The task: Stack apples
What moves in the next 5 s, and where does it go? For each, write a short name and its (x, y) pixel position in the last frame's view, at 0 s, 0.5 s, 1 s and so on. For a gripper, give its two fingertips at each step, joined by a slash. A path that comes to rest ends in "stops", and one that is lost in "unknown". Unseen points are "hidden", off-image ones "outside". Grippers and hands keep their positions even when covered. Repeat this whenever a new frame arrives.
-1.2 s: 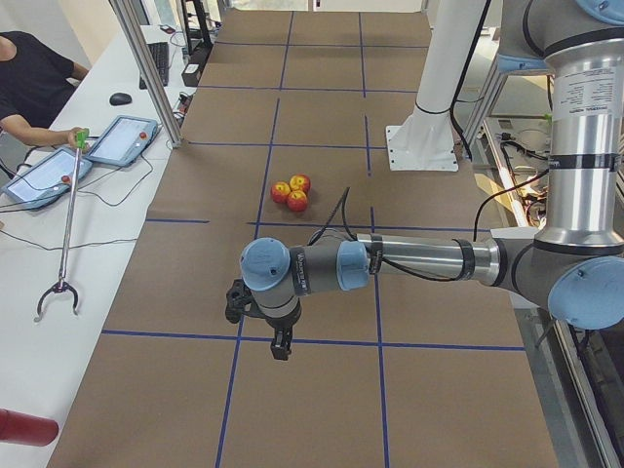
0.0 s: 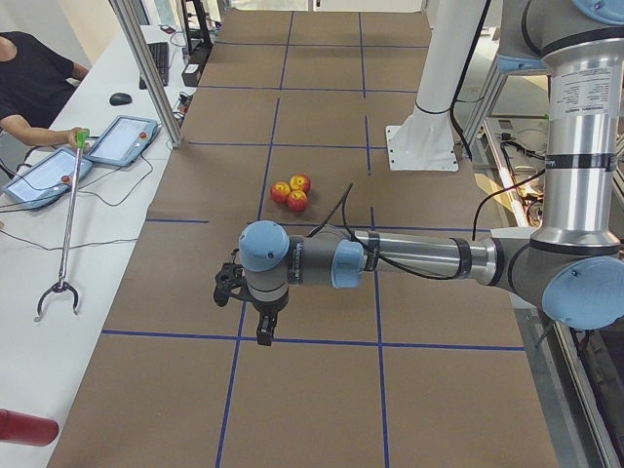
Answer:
red-yellow apple: hidden hidden (293, 262) (293, 262) (293, 262) (293, 262) (294, 245) (294, 223) (293, 184) stops
black robot gripper: (264, 344)/(267, 330) (273, 304)/(276, 290) (281, 272)/(283, 259) (286, 264)/(288, 252) (289, 268)/(290, 255) (292, 272)/(293, 258) (294, 256)/(295, 242) (295, 233)/(296, 219) (295, 194)/(295, 182) stops

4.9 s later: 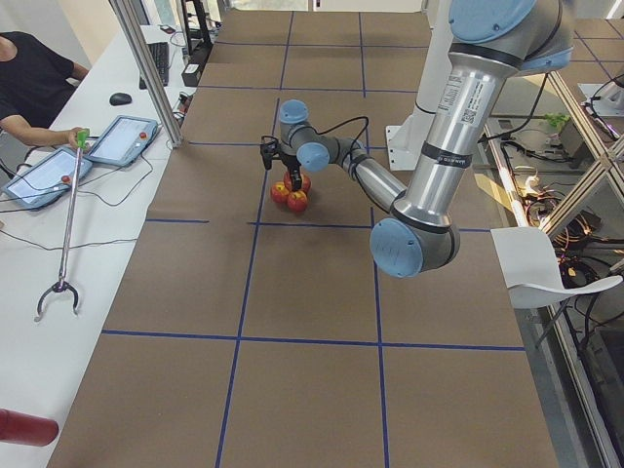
black robot gripper: (296, 190)/(296, 178) (295, 191)/(295, 178) (288, 188)/(289, 177) (281, 186)/(282, 176) (274, 207)/(276, 197) (266, 305)/(269, 291) (267, 357)/(271, 342) (275, 361)/(279, 345) stops

